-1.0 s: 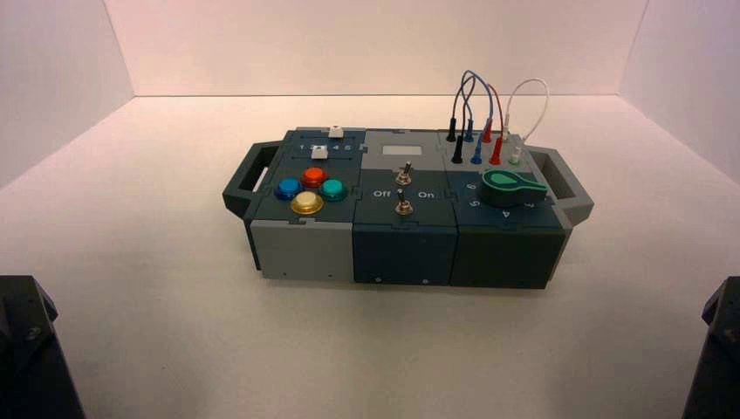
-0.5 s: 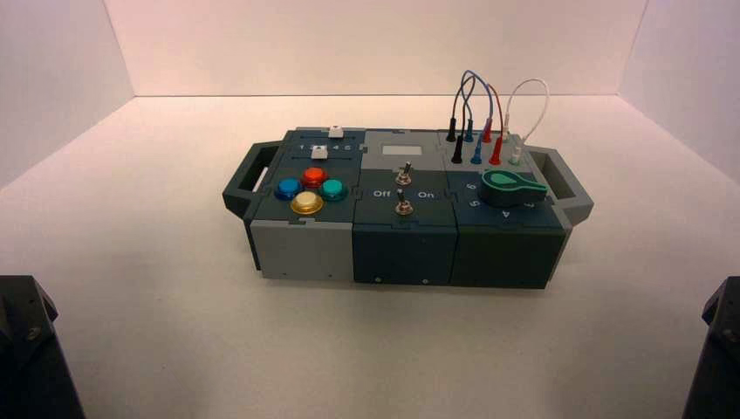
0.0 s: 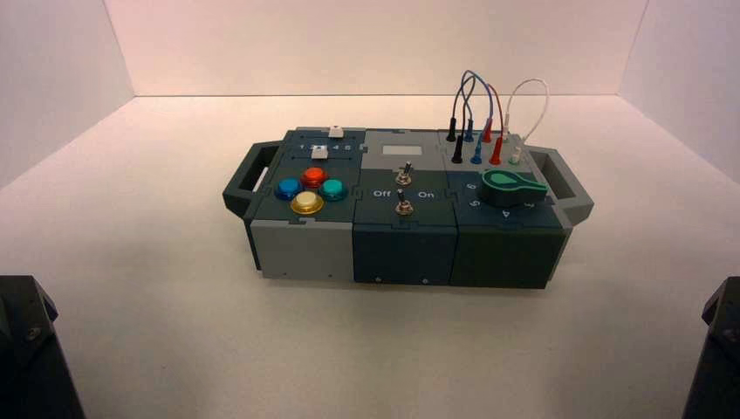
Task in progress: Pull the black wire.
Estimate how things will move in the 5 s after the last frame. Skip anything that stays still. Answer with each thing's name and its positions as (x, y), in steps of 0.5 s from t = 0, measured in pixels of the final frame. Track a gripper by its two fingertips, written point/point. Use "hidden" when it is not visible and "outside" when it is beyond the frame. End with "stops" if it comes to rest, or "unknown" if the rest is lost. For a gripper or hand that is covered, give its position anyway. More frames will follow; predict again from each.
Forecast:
robot's left gripper: outside outside (246, 48)/(246, 48) (253, 50)/(253, 50) (253, 49)/(253, 49) (251, 40)/(251, 40) (249, 33)/(249, 33) (249, 32)/(249, 32) (249, 30)/(249, 30) (249, 30)/(249, 30) (246, 19)/(246, 19)
robot's right gripper: outside outside (507, 70)/(546, 67) (462, 120)/(514, 111) (437, 138)/(486, 128) (435, 141)/(482, 131) (447, 142)/(489, 134) (453, 144)/(468, 142) (459, 118)/(466, 117) (443, 98)/(461, 96) (402, 68)/(470, 61)

